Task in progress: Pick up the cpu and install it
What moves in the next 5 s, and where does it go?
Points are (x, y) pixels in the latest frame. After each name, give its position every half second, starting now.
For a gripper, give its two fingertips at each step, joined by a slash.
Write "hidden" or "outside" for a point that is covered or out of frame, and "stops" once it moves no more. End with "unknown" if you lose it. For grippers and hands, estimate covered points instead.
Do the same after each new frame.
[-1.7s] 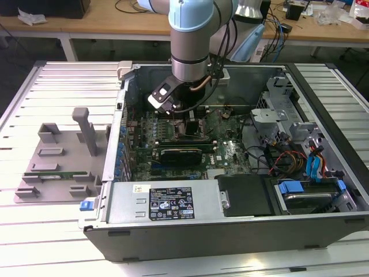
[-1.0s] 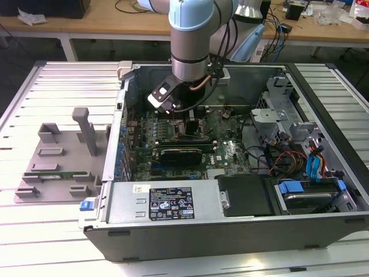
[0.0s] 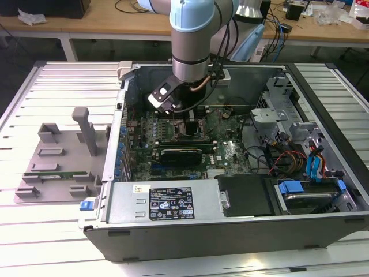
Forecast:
gripper: (190, 136)/(188, 124) (190, 136)/(188, 124) (190, 137)/(188, 123) (190, 133)/(188, 120) (190, 130)/(189, 123) (189, 127)/(189, 127) (189, 129)/(189, 128) (189, 129)/(189, 128) (190, 119)/(190, 119) (190, 116)/(190, 116) (190, 116)/(190, 116)

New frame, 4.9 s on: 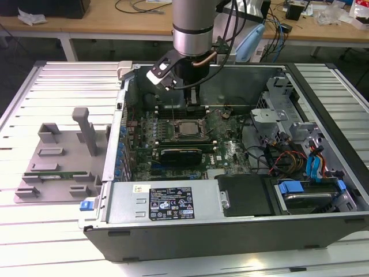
gripper: (190, 116)/(190, 116) (190, 116)/(190, 116) (191, 110)/(191, 110) (200, 105)/(200, 105) (217, 105)/(217, 105) (228, 105)/(228, 105) (230, 106)/(230, 106) (230, 110)/(229, 110) (228, 114)/(228, 114) (227, 116)/(227, 116) (221, 117)/(221, 116)

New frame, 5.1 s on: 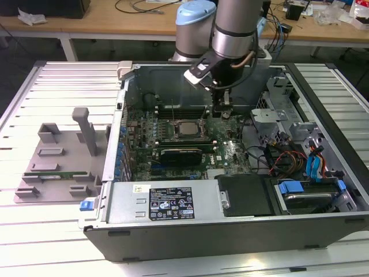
metal CPU socket load plate: (204, 119) (193, 125) (189, 128) stops
gripper: (217, 117)/(217, 116) (204, 117)/(204, 117) (200, 118)/(200, 117) (198, 121)/(198, 121) stops

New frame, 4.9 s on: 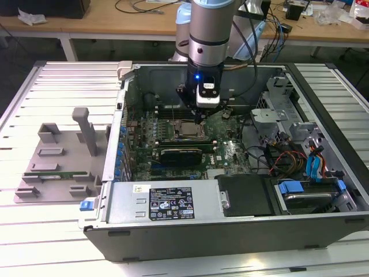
gripper: (199, 123)/(198, 122) (199, 123)/(199, 123) (199, 123)/(199, 123) (199, 123)/(199, 123) (198, 123)/(198, 123) (192, 124)/(192, 124) (187, 124)/(187, 124) (183, 127)/(182, 127) (180, 128)/(180, 128) (179, 130)/(179, 130) (178, 131)/(178, 131)

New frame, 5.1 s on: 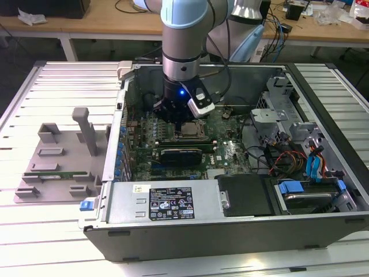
gripper: (178, 132)/(178, 132) (178, 130)/(178, 130) (179, 126)/(178, 126) (181, 124)/(181, 124) (187, 124)/(187, 124) (190, 118)/(190, 118) (190, 118)/(190, 118) (190, 118)/(190, 118) (190, 118)/(190, 118) (190, 116)/(190, 116) (180, 116)/(180, 116)

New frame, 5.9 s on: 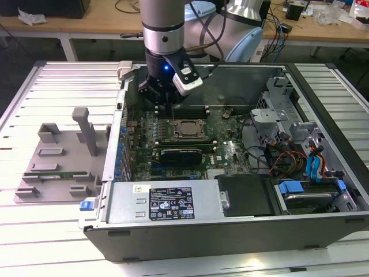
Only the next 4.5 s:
thin metal socket lever: (173, 111) (173, 111) (173, 111) (173, 111) (173, 111) (181, 114) (185, 115) stops
gripper: (169, 115)/(169, 115) (169, 111)/(169, 111) (169, 110)/(168, 110) (168, 107)/(168, 107) (168, 105)/(168, 105) (170, 105)/(170, 105) (178, 106)/(178, 106) (179, 108)/(179, 108) (180, 111)/(180, 111) (181, 112)/(181, 112)

